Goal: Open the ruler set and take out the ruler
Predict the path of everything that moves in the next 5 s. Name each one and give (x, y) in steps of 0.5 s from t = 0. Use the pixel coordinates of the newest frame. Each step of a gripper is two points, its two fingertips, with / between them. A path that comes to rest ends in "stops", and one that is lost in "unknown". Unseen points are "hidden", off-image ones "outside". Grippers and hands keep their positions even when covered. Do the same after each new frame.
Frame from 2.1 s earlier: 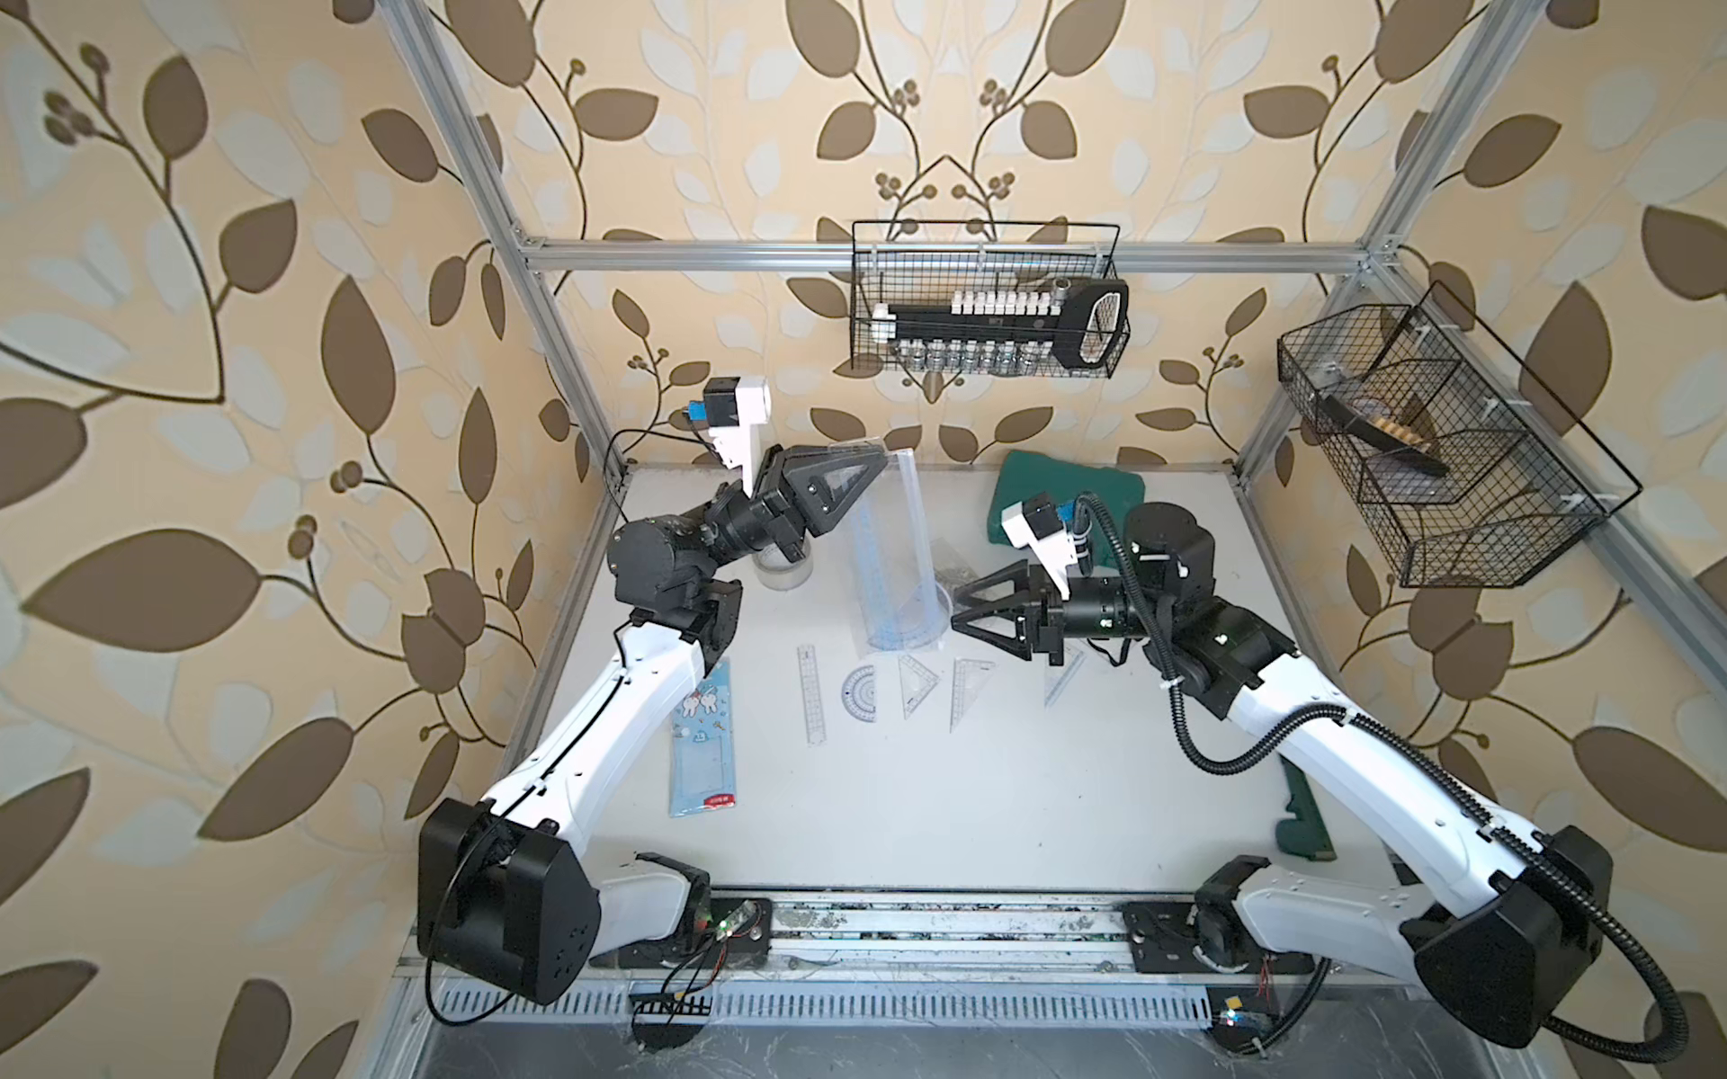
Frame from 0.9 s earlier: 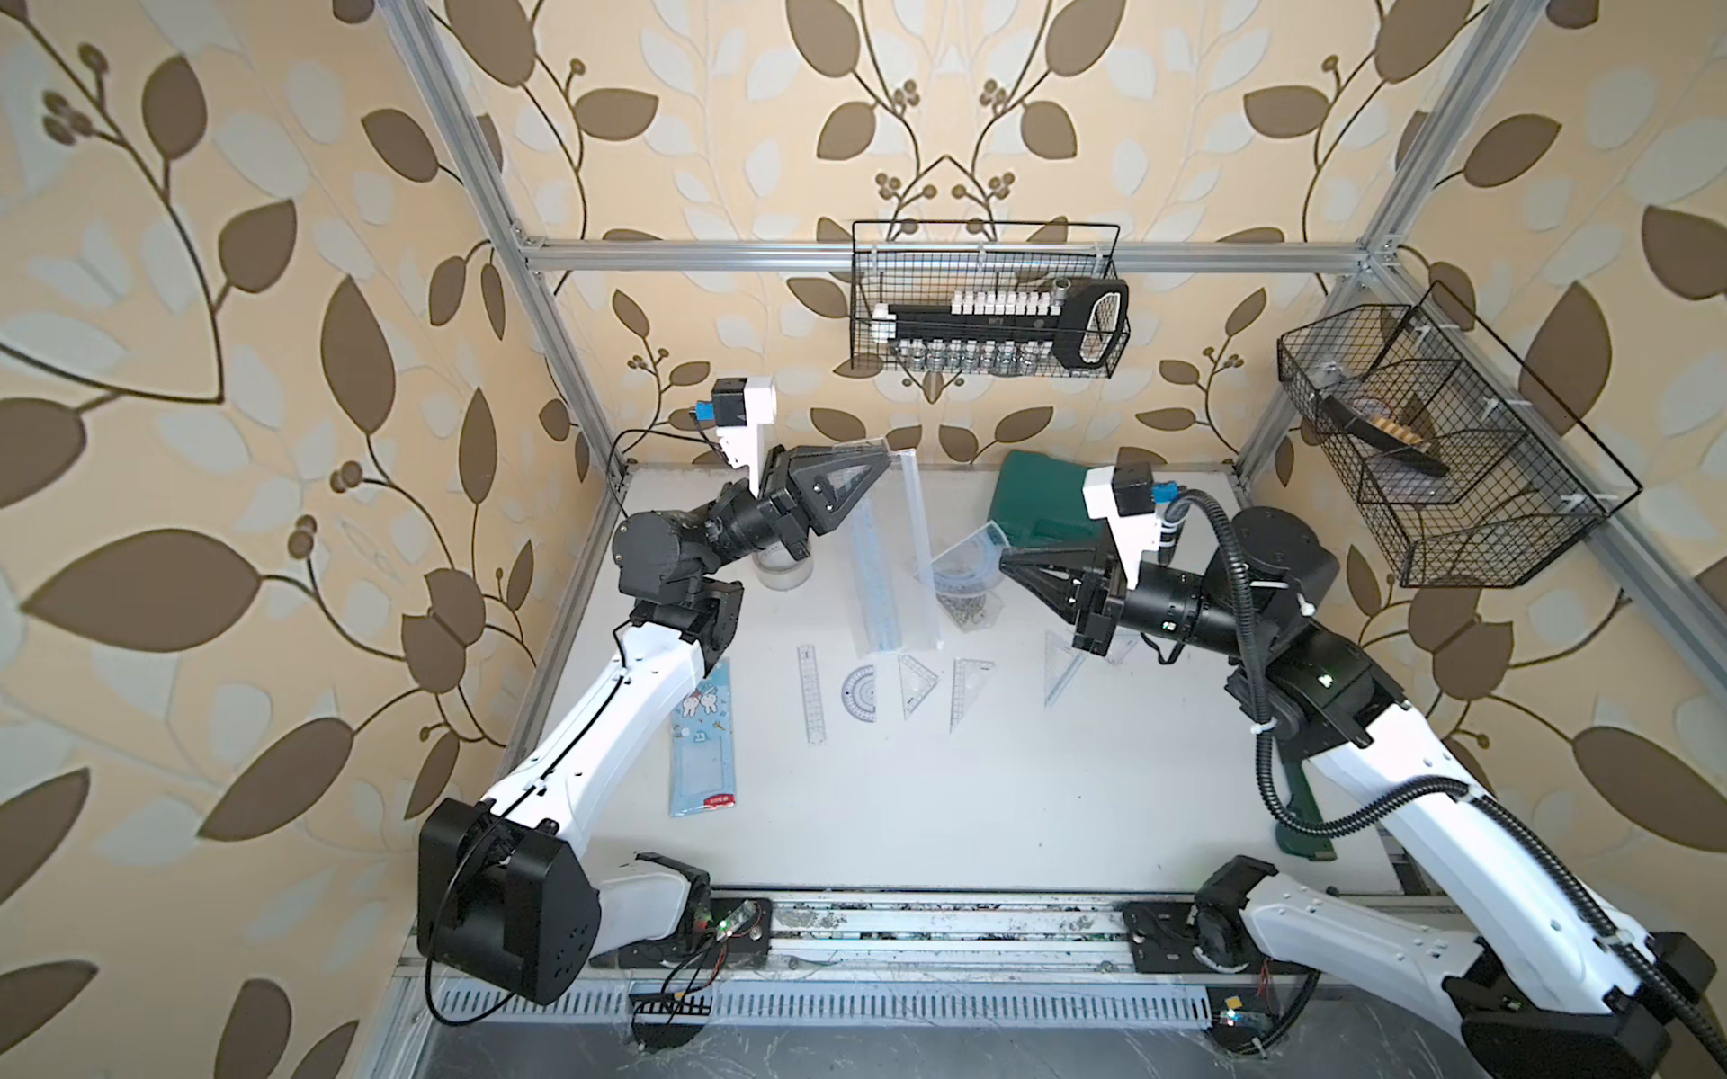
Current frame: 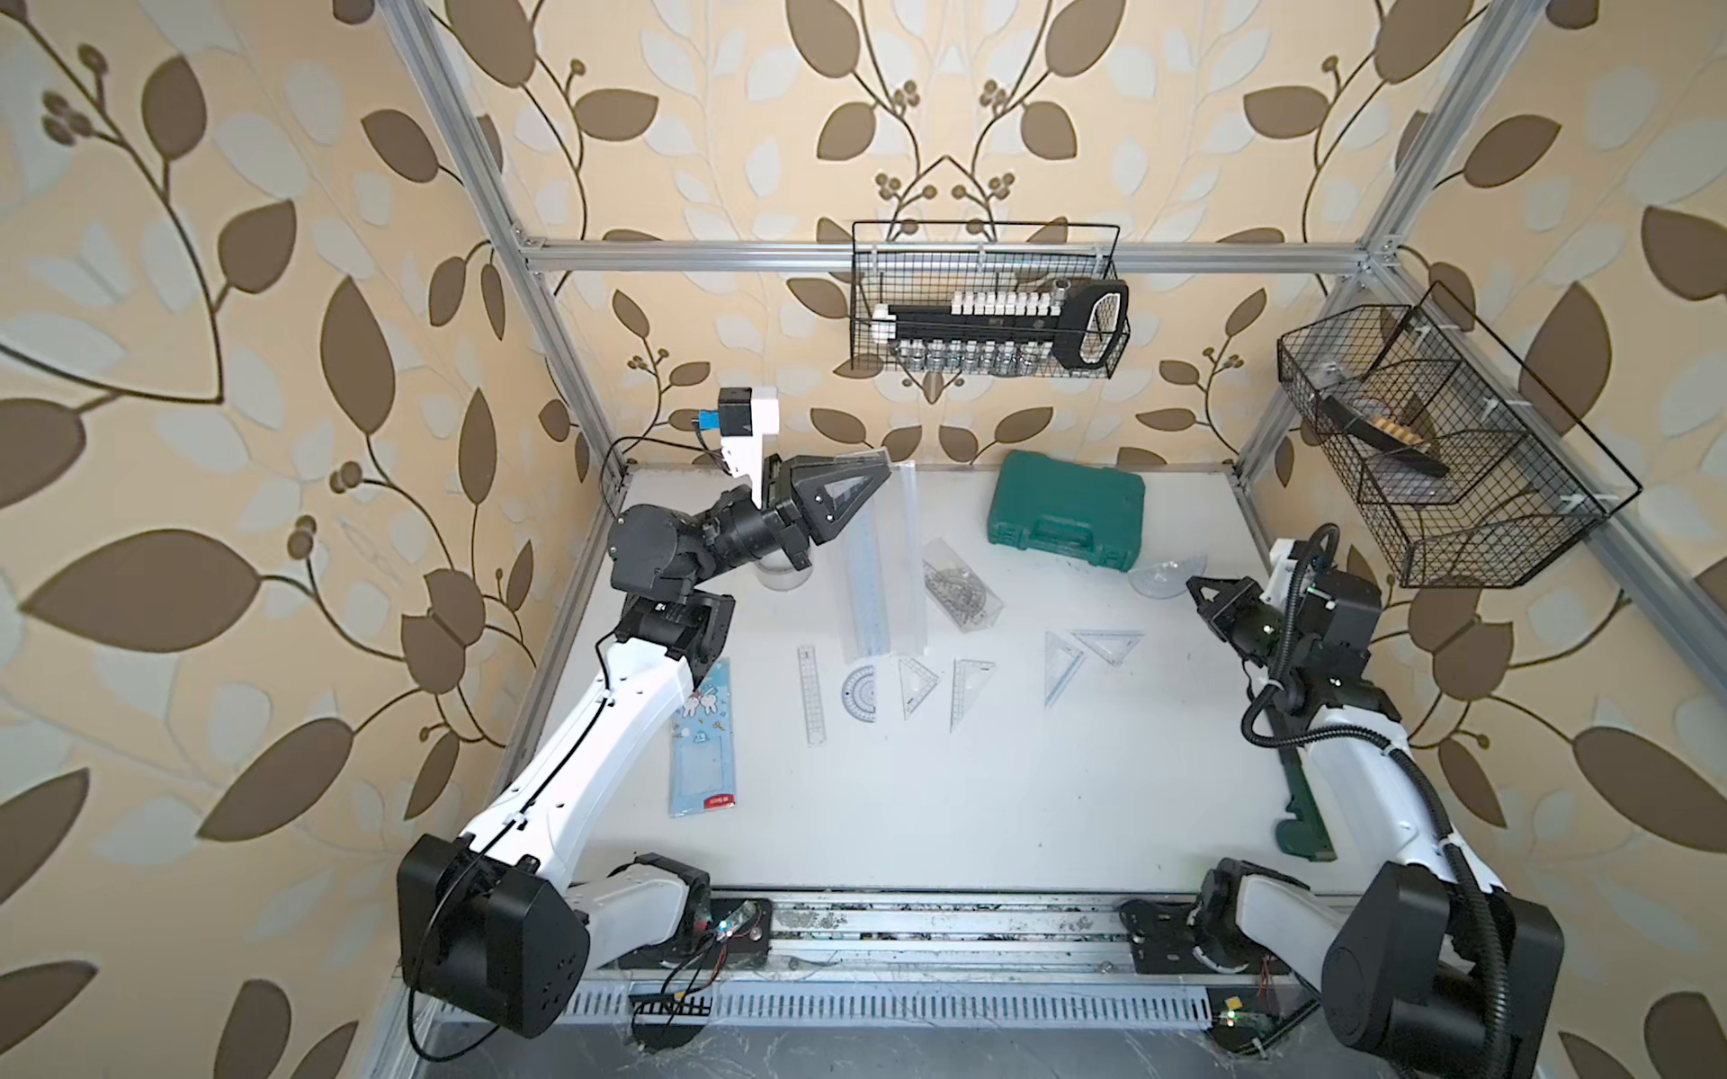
blue transparent protractor: (1168, 577) (1183, 605) (1181, 620) (1174, 626) (1174, 626) (1174, 626) hidden hidden hidden hidden hidden
robot's right gripper: (1191, 581)/(1192, 582) (1205, 613)/(1205, 614) (1204, 629)/(1205, 631) (1204, 616)/(1212, 635) (1106, 560)/(1116, 567) (992, 565)/(993, 565) (928, 577)/(928, 577) (917, 585)/(917, 585) (924, 593)/(924, 593) (929, 589)/(929, 589) (931, 571)/(931, 570)

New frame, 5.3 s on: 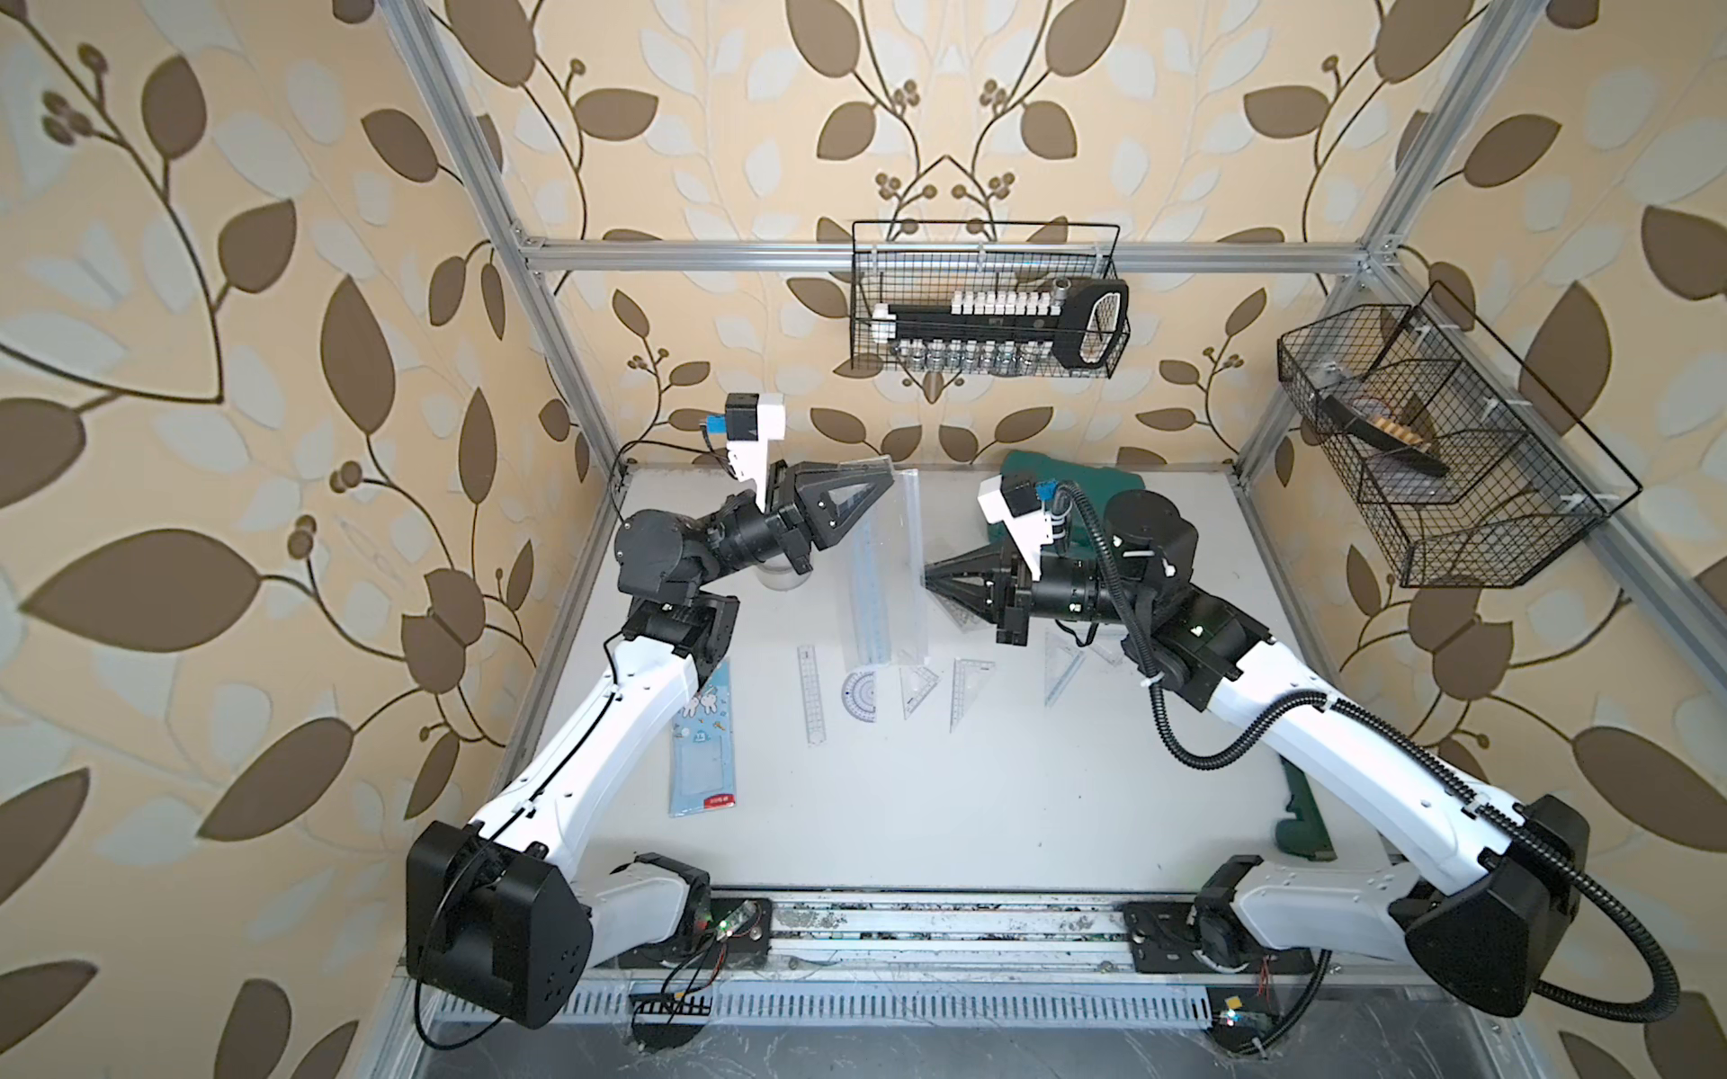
clear plastic sleeve: (880, 566) (880, 565) (880, 564) (880, 564) (880, 564) (882, 566) (890, 569) (901, 573) (912, 575) stops
blue transparent straight ruler: (869, 585) (869, 584) (869, 583) (866, 583) (866, 580) (869, 585) (877, 588) (890, 593) (908, 596) (929, 589) (940, 567)
robot's right gripper: (922, 578)/(922, 577) (914, 587)/(914, 586) (896, 581)/(897, 572) (873, 554)/(873, 543) (865, 528)/(864, 517) (866, 517)/(866, 516) (871, 521)/(871, 520) (874, 526)/(874, 525) (898, 527)/(898, 526) (917, 528)/(917, 528) (940, 521)/(940, 520)

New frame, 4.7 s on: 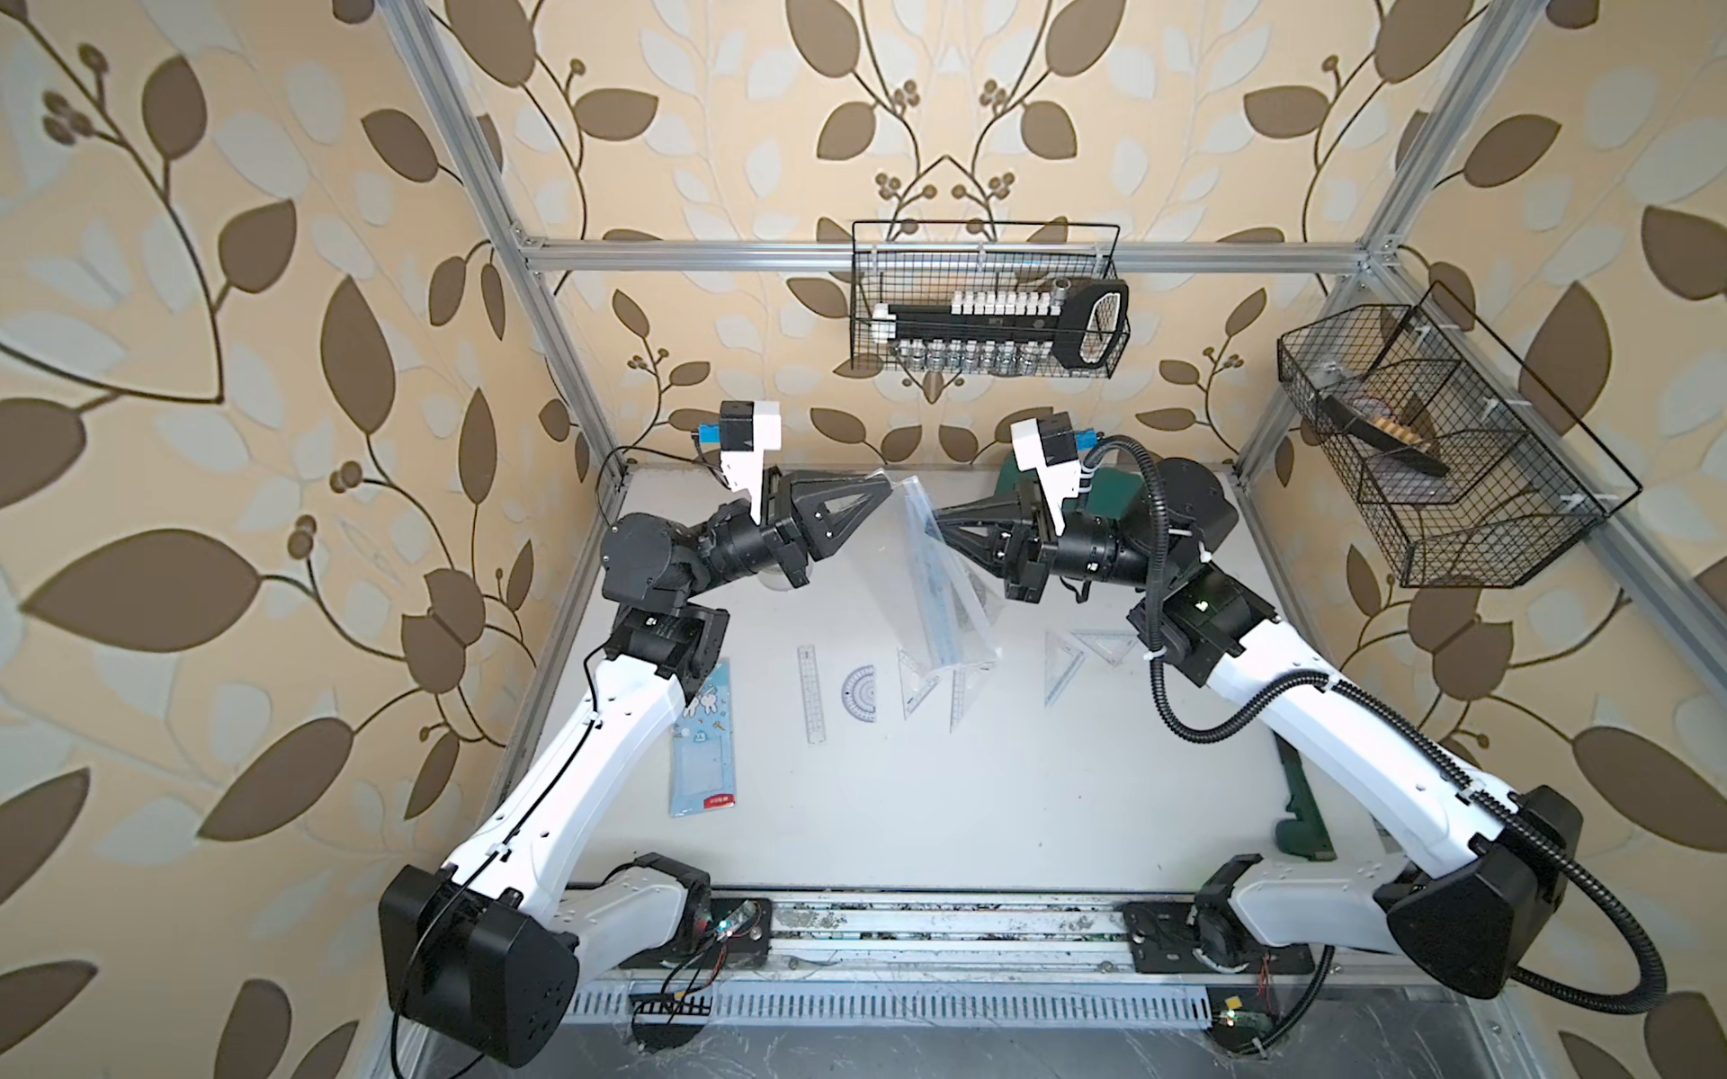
clear plastic sleeve: (923, 577) (909, 577) (888, 577) (851, 594) (783, 644) (723, 688) stops
blue transparent straight ruler: (931, 577) (956, 556) (1002, 520) (1050, 521) (1099, 596) (1140, 664) (1133, 689) (1138, 697) (1175, 726) (1196, 738) (1198, 739)
robot's left gripper: (884, 481)/(885, 483) (883, 481)/(884, 484) (888, 506)/(889, 508) (873, 524)/(875, 525) (751, 549)/(754, 549) (668, 602)/(671, 602) (671, 604)/(687, 608) (642, 566)/(707, 574) (671, 511)/(749, 497) (743, 518)/(810, 509) (761, 517)/(826, 510)
robot's right gripper: (928, 523)/(928, 522) (949, 512)/(949, 512) (989, 455)/(989, 454) (1082, 455)/(1083, 454) (1108, 553)/(1109, 553) (1116, 591)/(1117, 591) (1104, 615)/(1105, 615) (1112, 612)/(1113, 612) (1178, 652)/(1179, 652) (1208, 678)/(1209, 678) (1198, 675)/(1205, 675)

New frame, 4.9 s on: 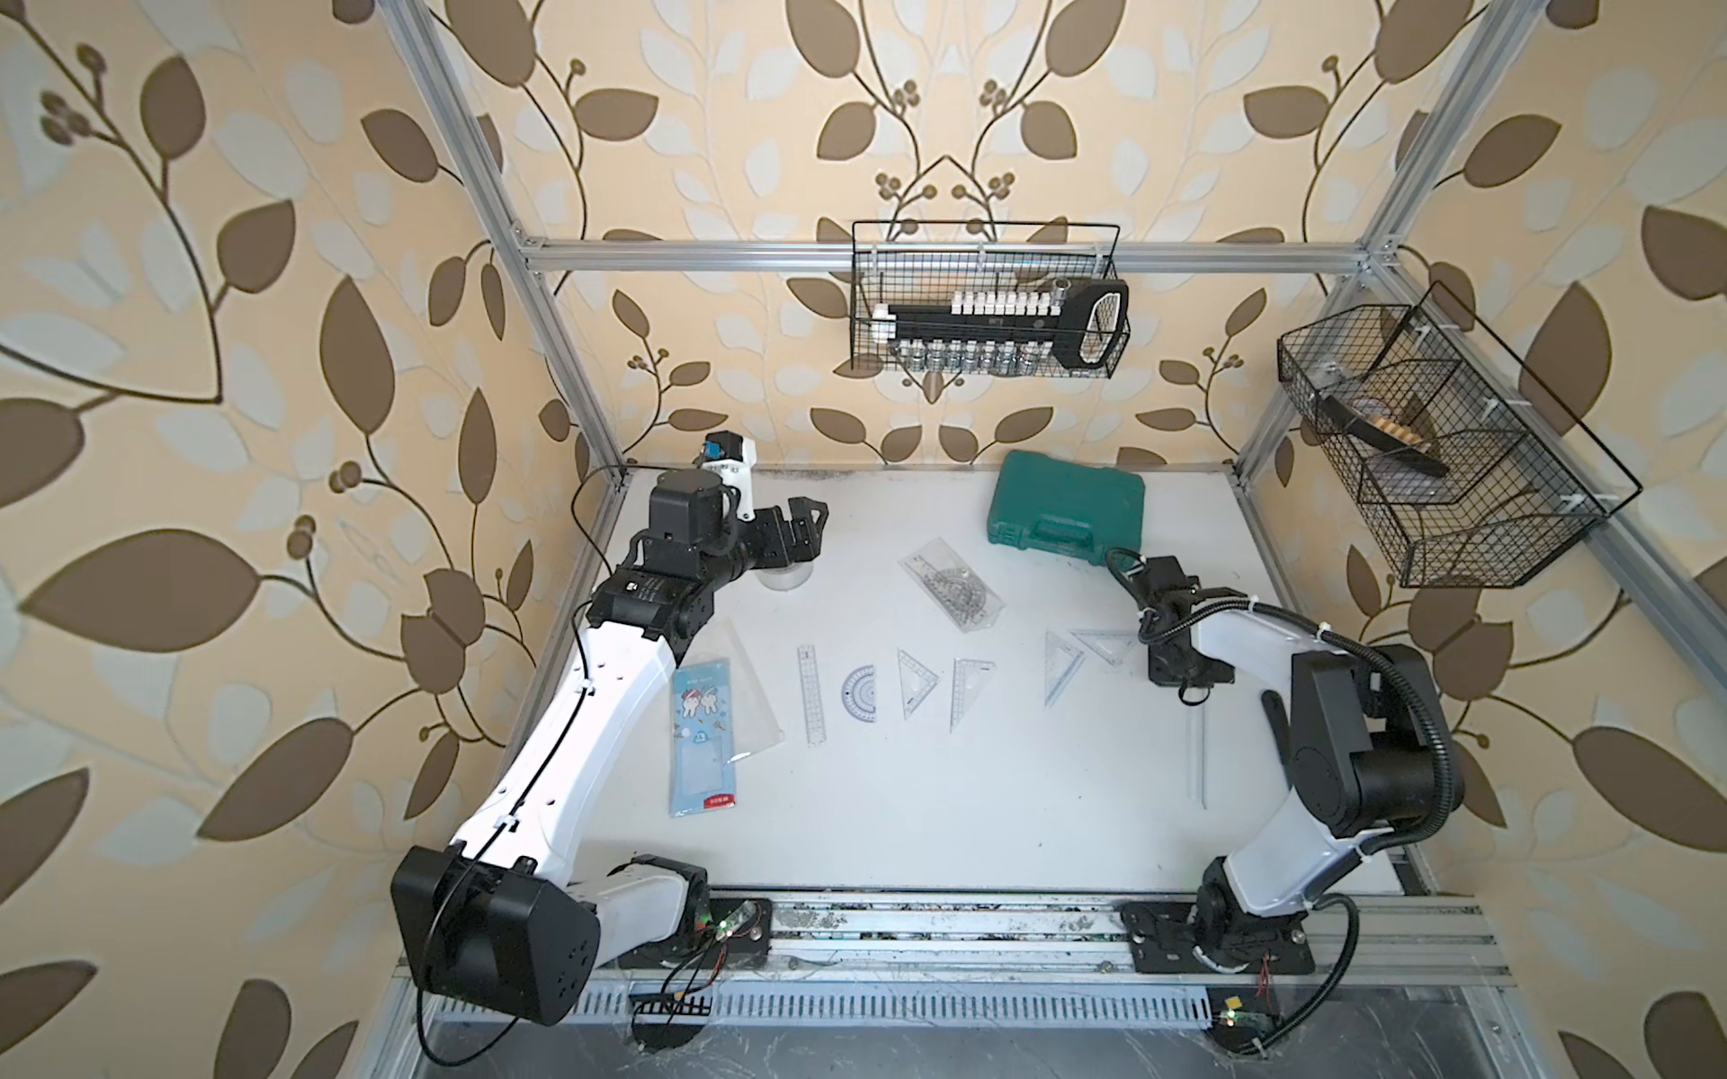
robot's left gripper: (759, 516)/(825, 509) (795, 528)/(856, 522) (886, 556)/(935, 554) (922, 590)/(935, 588) (928, 595)/(933, 594) (929, 599)/(931, 598) (926, 598)/(927, 597) (911, 602)/(913, 601) (906, 589)/(928, 579) (923, 573)/(947, 560) (930, 585)/(945, 576)
robot's right gripper: (1204, 676)/(1205, 676) (1160, 638)/(1189, 641) (1033, 587)/(1057, 587) (987, 584)/(1007, 582) (983, 587)/(1003, 582) (974, 596)/(990, 589) (986, 585)/(987, 585) (989, 581)/(990, 581) (980, 553)/(999, 546) (1003, 573)/(1027, 566) (991, 599)/(1013, 592)

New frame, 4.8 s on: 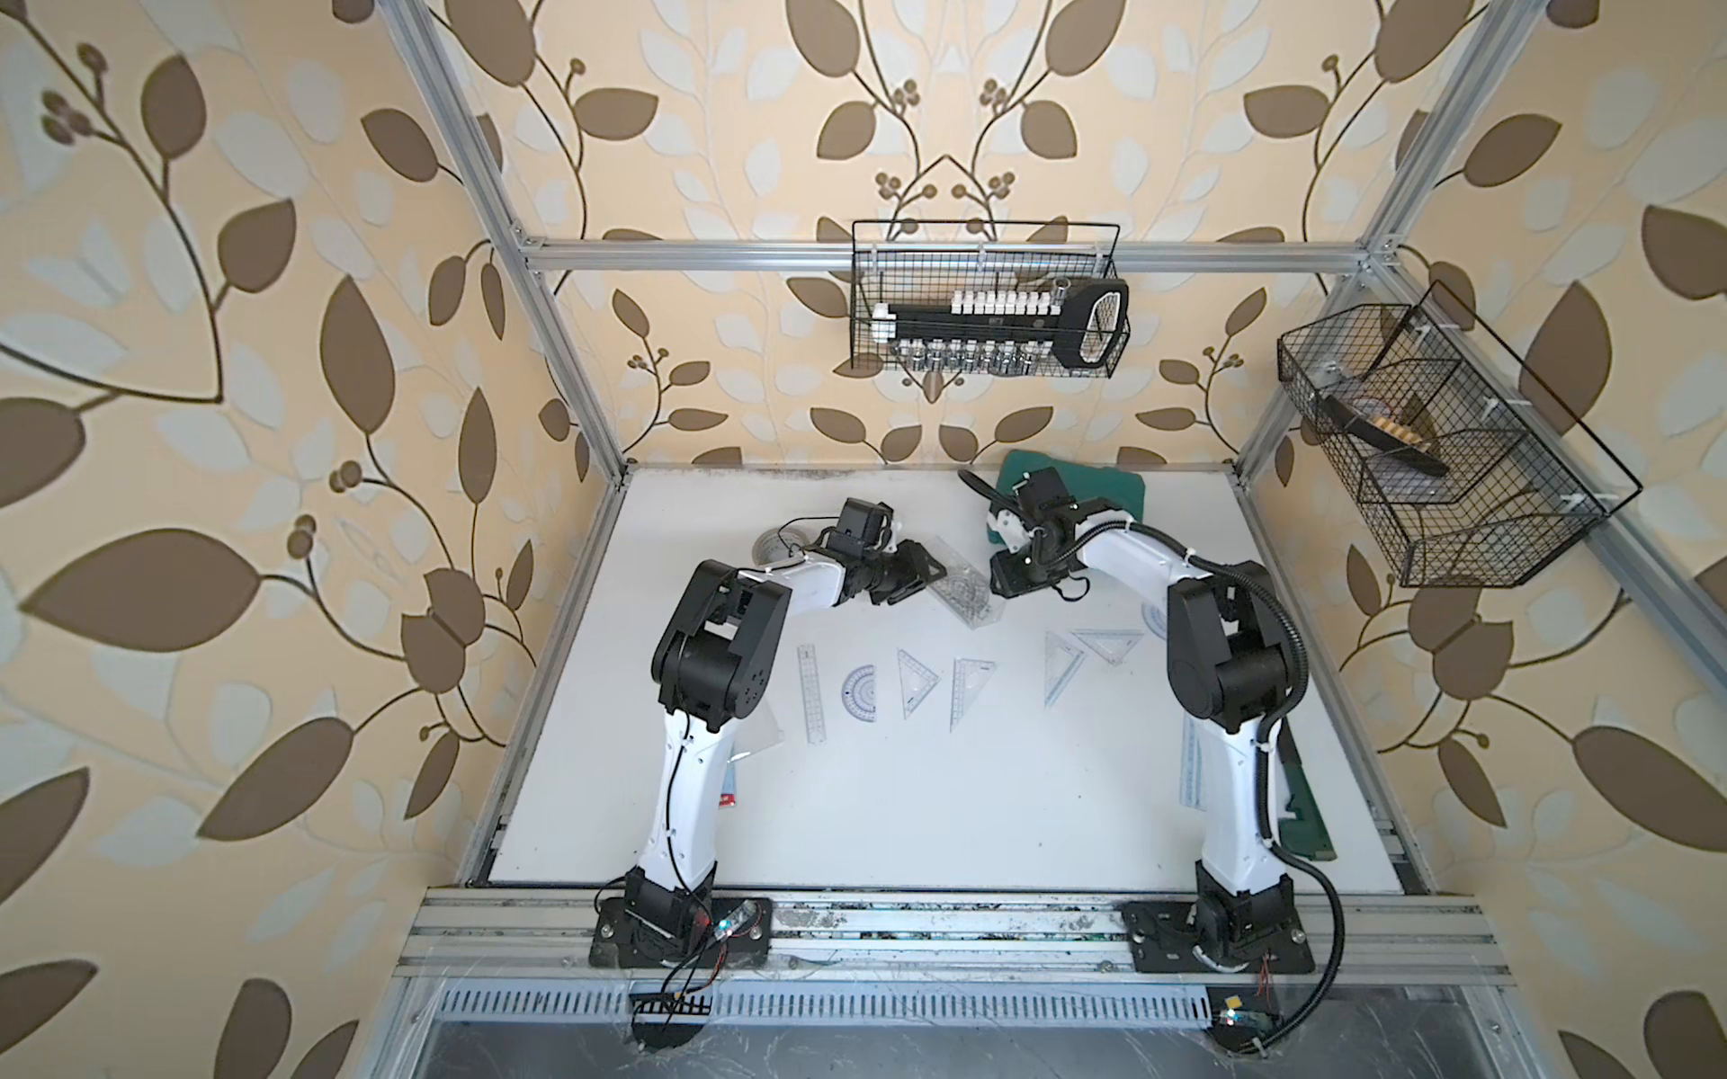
robot's right gripper: (994, 589)/(1017, 582) (988, 600)/(1006, 594) (987, 599)/(997, 596) (988, 600)/(988, 600) (983, 590)/(984, 590) (992, 564)/(993, 563) (1004, 577)/(1007, 576) (991, 593)/(1001, 592) (967, 590)/(983, 589) (983, 599)/(1001, 604) (968, 604)/(984, 612)

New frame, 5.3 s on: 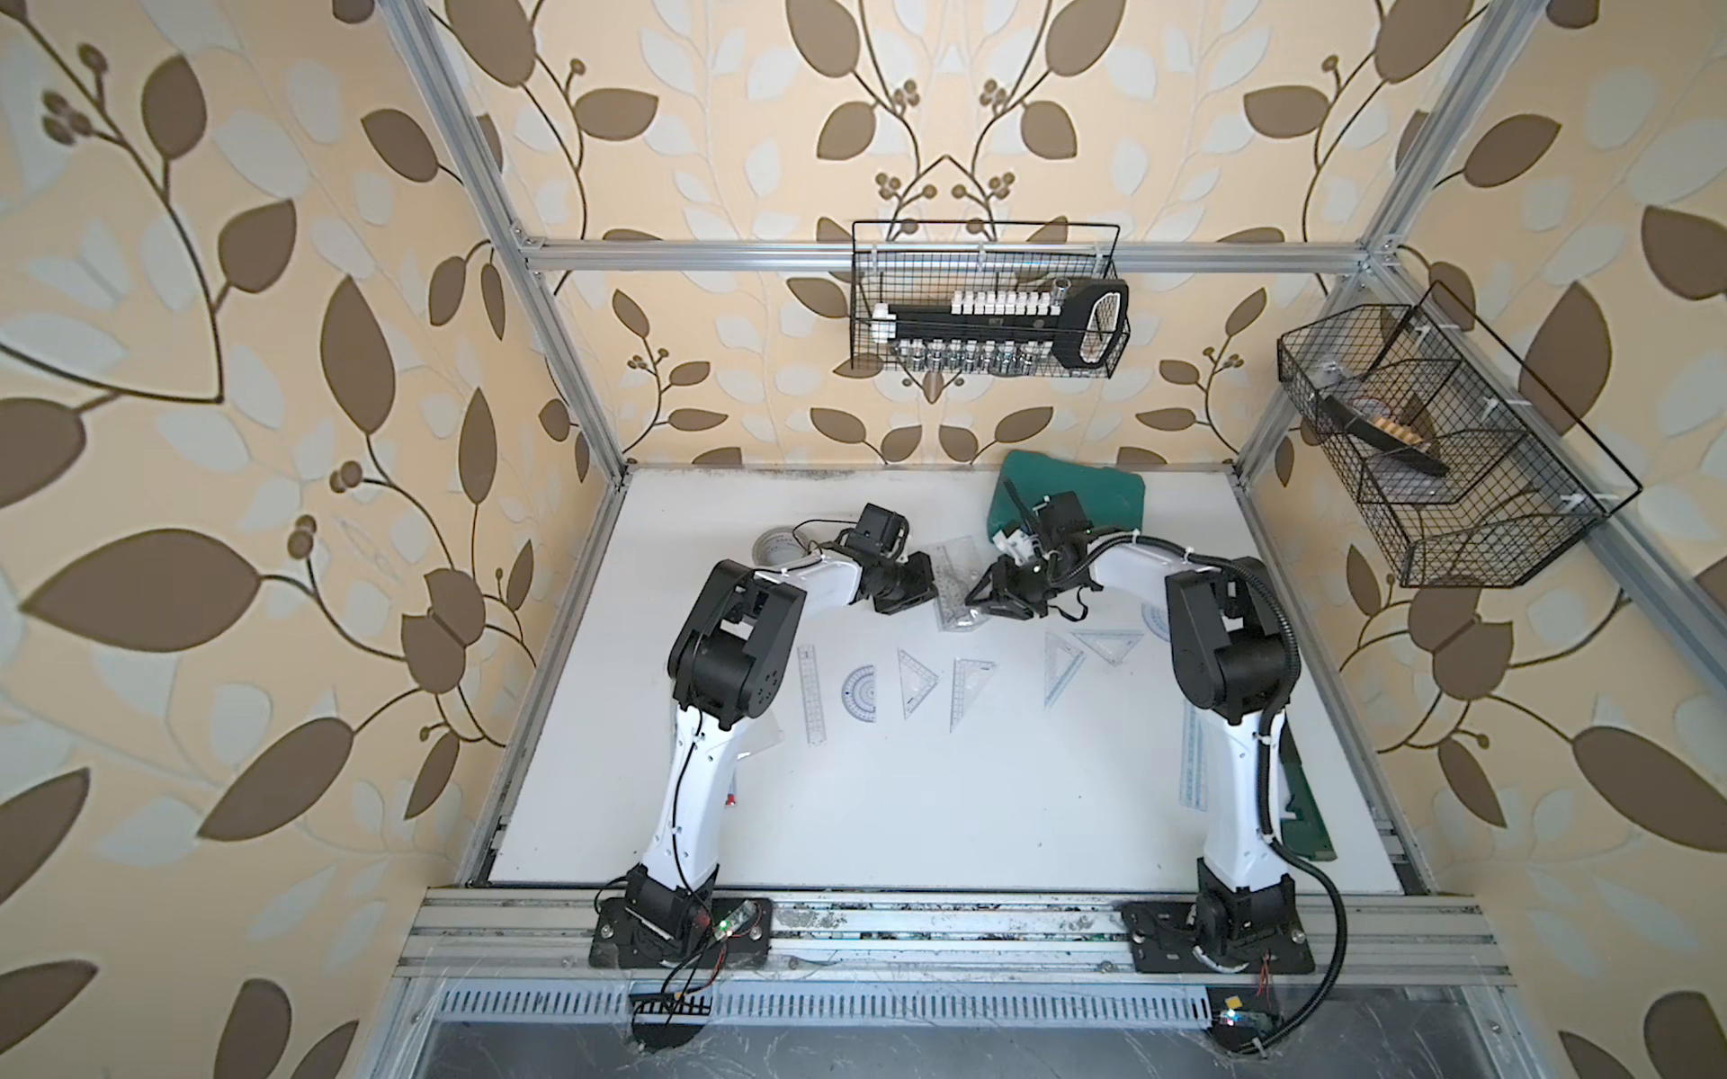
grey ruler set in clear pouch: (958, 583) (958, 583) (969, 573) (989, 548) (982, 555) (970, 570) (962, 572) (948, 557) (926, 525) (921, 501) (914, 498)
robot's left gripper: (938, 594)/(940, 593) (938, 594)/(940, 593) (920, 600)/(946, 589) (886, 545)/(928, 529) (905, 521)/(937, 522) (931, 543)/(950, 553) (945, 556)/(946, 557) (935, 556)/(936, 557) (890, 514)/(892, 514) stops
robot's right gripper: (967, 601)/(981, 609) (973, 602)/(973, 603) (987, 589)/(988, 589) (1029, 556)/(1030, 556) (1027, 569)/(1028, 568) (1010, 582)/(1010, 581) (1003, 569)/(1003, 569) (993, 533)/(1030, 505) (968, 559)/(1006, 559) (930, 517)/(945, 526) (922, 490)/(924, 496)

